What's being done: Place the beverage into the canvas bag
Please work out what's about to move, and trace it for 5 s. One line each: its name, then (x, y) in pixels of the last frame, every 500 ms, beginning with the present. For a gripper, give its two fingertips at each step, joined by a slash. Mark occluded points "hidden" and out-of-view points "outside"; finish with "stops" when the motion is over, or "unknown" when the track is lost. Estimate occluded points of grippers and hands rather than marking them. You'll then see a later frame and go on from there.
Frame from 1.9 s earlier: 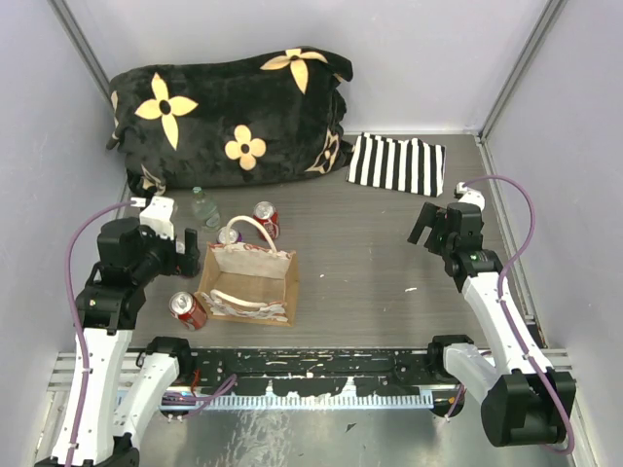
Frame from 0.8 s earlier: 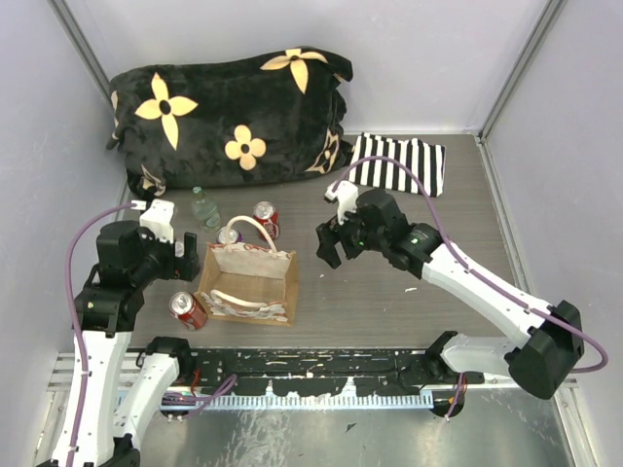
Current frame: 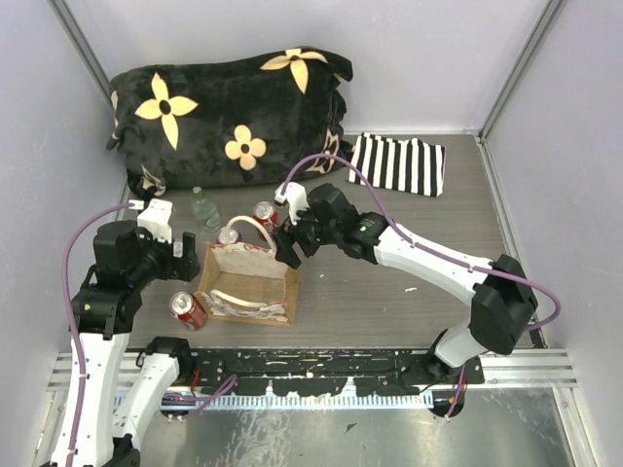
canvas bag with rope handles: (249, 283) (249, 282) (257, 281) (285, 273) (319, 222) (329, 229) (327, 243) (327, 255) (324, 258) stops
robot's left gripper: (158, 247)/(196, 255) (158, 246)/(196, 254) (158, 246)/(196, 255) (160, 246)/(198, 255) (162, 246)/(199, 255) (162, 246)/(199, 254) (163, 247)/(200, 254) (164, 248)/(201, 256) (164, 251)/(201, 258) (163, 250)/(200, 257) (174, 217)/(209, 217)
robot's right gripper: (277, 256)/(295, 233) (272, 265)/(284, 246) (281, 254)/(282, 252) (315, 247)/(317, 245) (354, 217)/(357, 216) (359, 237)/(362, 238) (352, 257)/(354, 258) (356, 271)/(358, 272) (344, 269)/(360, 280) (332, 258)/(357, 272) (347, 233)/(382, 251)

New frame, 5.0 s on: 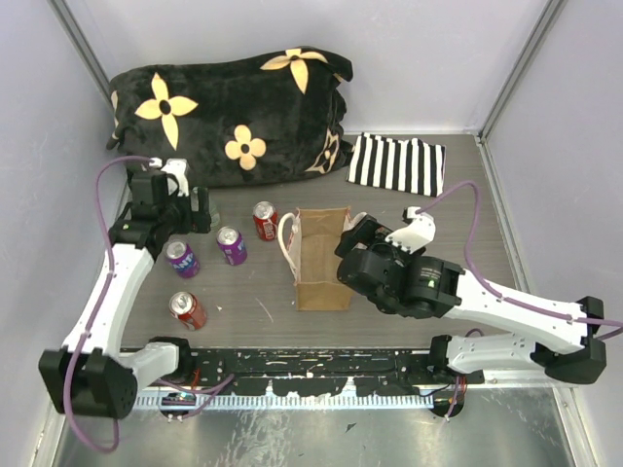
clear glass bottle: (204, 209) (204, 209) (204, 209) (204, 209) (204, 209) (204, 222) (215, 194) (255, 165) (299, 173) (318, 197) (329, 214)
robot's left gripper: (174, 217)/(209, 218) (183, 198)/(216, 196) (183, 192)/(215, 190) (193, 193)/(212, 192) (197, 187)/(207, 186) (198, 196)/(208, 196) (203, 175)/(213, 175) (248, 122)/(259, 124) (304, 137)/(314, 142) (327, 163)/(336, 168) (335, 188)/(344, 193)
robot's right gripper: (347, 233)/(381, 251) (373, 236)/(408, 257) (381, 239)/(415, 261) (382, 240)/(415, 262) (382, 241)/(415, 264) (381, 242)/(414, 265) (378, 244)/(411, 265) (375, 249)/(408, 270) (374, 250)/(407, 271) (378, 250)/(410, 271) (380, 252)/(412, 273)

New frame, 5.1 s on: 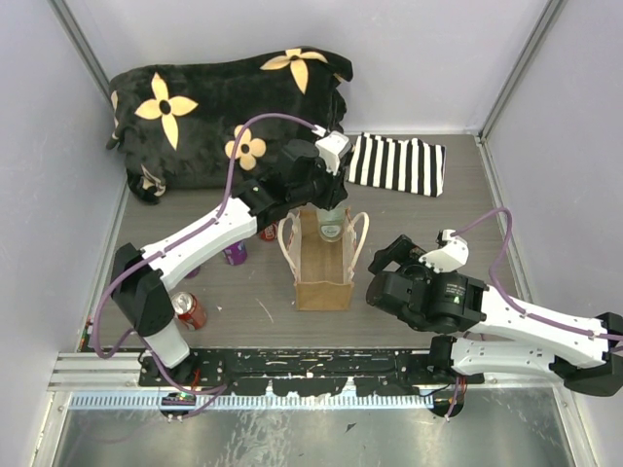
clear glass bottle: (331, 217) (332, 230) (334, 229) stops
robot's left gripper: (337, 188)/(345, 193) (337, 202)/(346, 207) (340, 201)/(348, 206) (344, 202)/(352, 207) (346, 203)/(354, 208) (345, 205)/(362, 217) (333, 198)/(360, 218) (319, 169)/(350, 187) (244, 158)/(276, 168) (256, 196)/(284, 206) (257, 207)/(279, 215)
robot's right gripper: (380, 252)/(412, 273) (377, 253)/(410, 274) (376, 254)/(410, 274) (375, 254)/(409, 274) (373, 254)/(407, 274) (372, 255)/(406, 275) (370, 254)/(403, 274) (366, 254)/(400, 274) (363, 255)/(396, 274) (366, 255)/(399, 274) (368, 257)/(400, 276)

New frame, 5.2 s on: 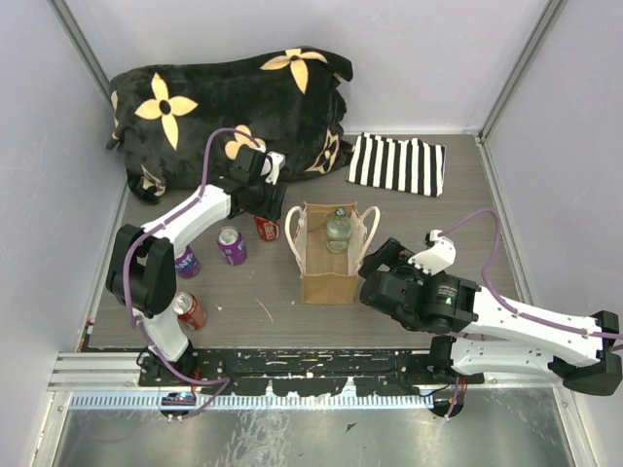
red cola can: (266, 221) (266, 222) (267, 216) (283, 181) (331, 187) (329, 209) (324, 217) (317, 228) (316, 234) stops
robot's left gripper: (258, 208)/(278, 216) (253, 216)/(275, 226) (252, 215)/(272, 225) (259, 167)/(280, 177) (313, 166)/(332, 181) (308, 200)/(327, 215) (308, 201)/(327, 217) (301, 217)/(319, 232) (307, 222)/(324, 236) (306, 229)/(324, 243) (305, 227)/(328, 244)
robot's right gripper: (369, 257)/(400, 276) (370, 258)/(401, 278) (371, 259)/(403, 279) (372, 261)/(403, 281) (373, 260)/(404, 281) (374, 262)/(405, 282) (374, 262)/(405, 282) (375, 262)/(405, 282) (377, 263)/(408, 284) stops

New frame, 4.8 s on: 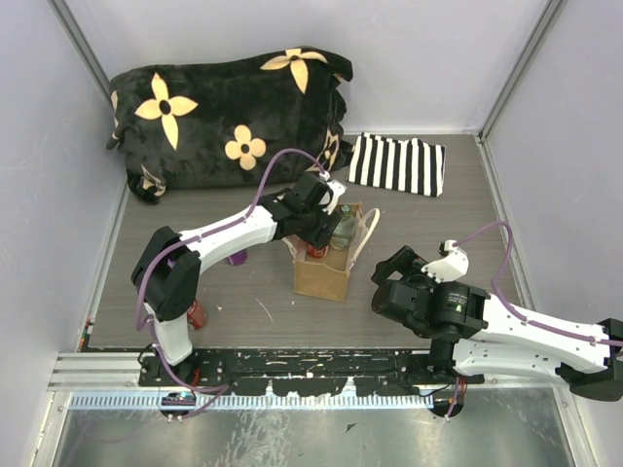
purple soda can: (232, 245) (232, 245) (232, 245) (232, 245) (232, 246) (233, 239) (247, 194) (300, 175) (319, 215) (331, 235) (335, 244)
robot's left gripper: (308, 228)/(326, 241) (304, 211)/(330, 230) (244, 133)/(280, 146) (214, 218)/(244, 233) (215, 229)/(243, 244) (220, 234)/(240, 244) (226, 164)/(249, 175) (287, 167)/(307, 182) (306, 197)/(324, 215) (320, 214)/(336, 232) (325, 225)/(341, 243)
robot's right gripper: (381, 264)/(411, 285) (379, 265)/(410, 286) (375, 266)/(406, 286) (373, 266)/(403, 286) (374, 266)/(404, 287) (376, 268)/(405, 288) (376, 268)/(406, 289) (378, 268)/(407, 289) (379, 267)/(407, 289) (385, 267)/(412, 289) (393, 267)/(420, 290)

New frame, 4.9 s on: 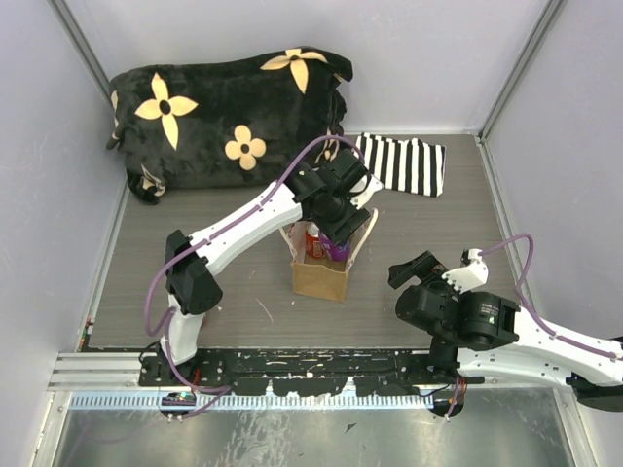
purple soda can: (335, 243) (337, 248) (337, 251) (337, 252) stops
robot's left gripper: (325, 224)/(341, 241) (328, 230)/(344, 247) (330, 237)/(345, 254) (331, 239)/(345, 256) (336, 240)/(357, 266) (335, 226)/(355, 253) (320, 205)/(342, 232) (224, 148)/(259, 161) (153, 223)/(187, 225) (163, 253)/(194, 256) (165, 261)/(187, 263)

